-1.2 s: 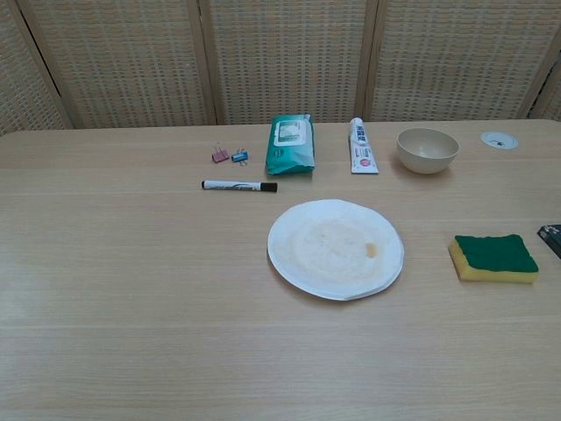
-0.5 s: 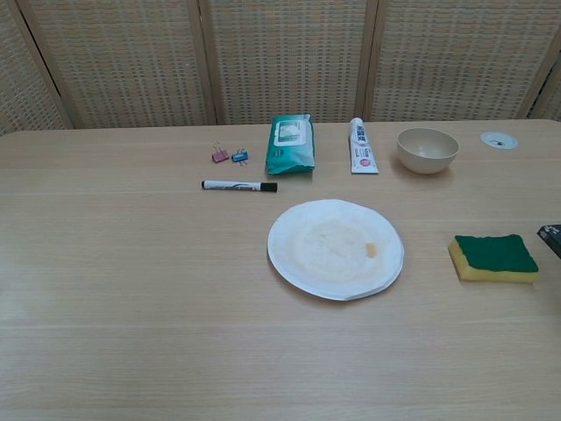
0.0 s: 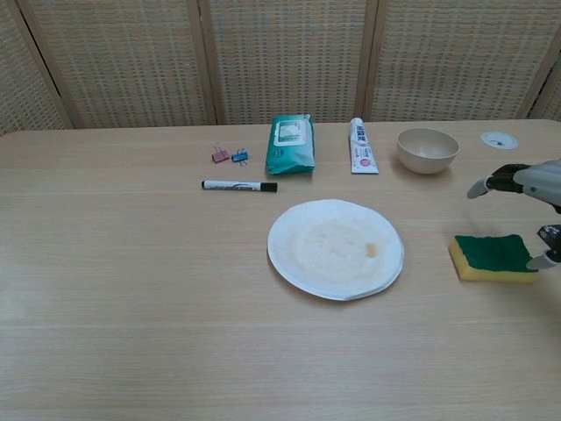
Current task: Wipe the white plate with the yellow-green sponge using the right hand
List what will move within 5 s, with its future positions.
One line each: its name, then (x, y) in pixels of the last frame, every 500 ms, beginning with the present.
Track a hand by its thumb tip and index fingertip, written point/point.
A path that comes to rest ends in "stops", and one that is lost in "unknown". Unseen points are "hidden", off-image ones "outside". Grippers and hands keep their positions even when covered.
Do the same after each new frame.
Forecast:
yellow-green sponge: (494, 258) (494, 258) (495, 261) (473, 240) (418, 213) (368, 211) (353, 226) (347, 234) (360, 246) (366, 238) (369, 232)
white plate: (336, 249) (336, 249) (336, 249) (336, 249) (336, 249) (336, 249) (336, 249) (337, 250) (346, 251) (354, 250) (354, 249)
five-fingered robot hand: (529, 265)/(469, 196) (499, 275)/(444, 218) (482, 277)/(441, 233) (456, 251)/(423, 211) (402, 215)/(376, 176) (352, 207)/(334, 174) (337, 224)/(320, 191) (330, 232)/(314, 199) (341, 246)/(326, 215) (345, 237)/(332, 207) (349, 231)/(335, 201)

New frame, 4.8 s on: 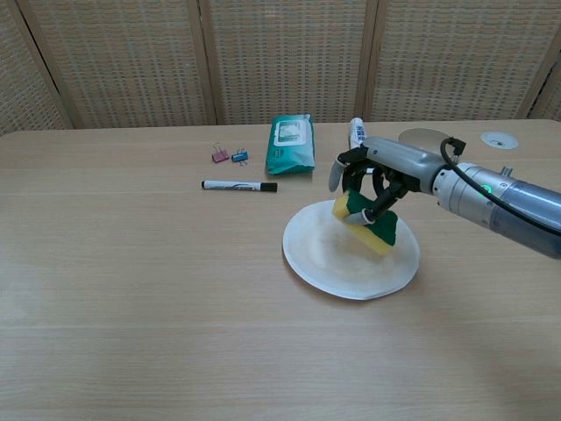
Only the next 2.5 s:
yellow-green sponge: (365, 222) (375, 246) (374, 241) (375, 236) (385, 209) (432, 201)
white plate: (351, 248) (359, 251) (362, 254) stops
five-fingered robot hand: (345, 219)/(332, 189) (354, 248)/(340, 219) (353, 240)/(339, 212) (354, 235)/(341, 208) (362, 209)/(349, 181) (409, 203)/(394, 178)

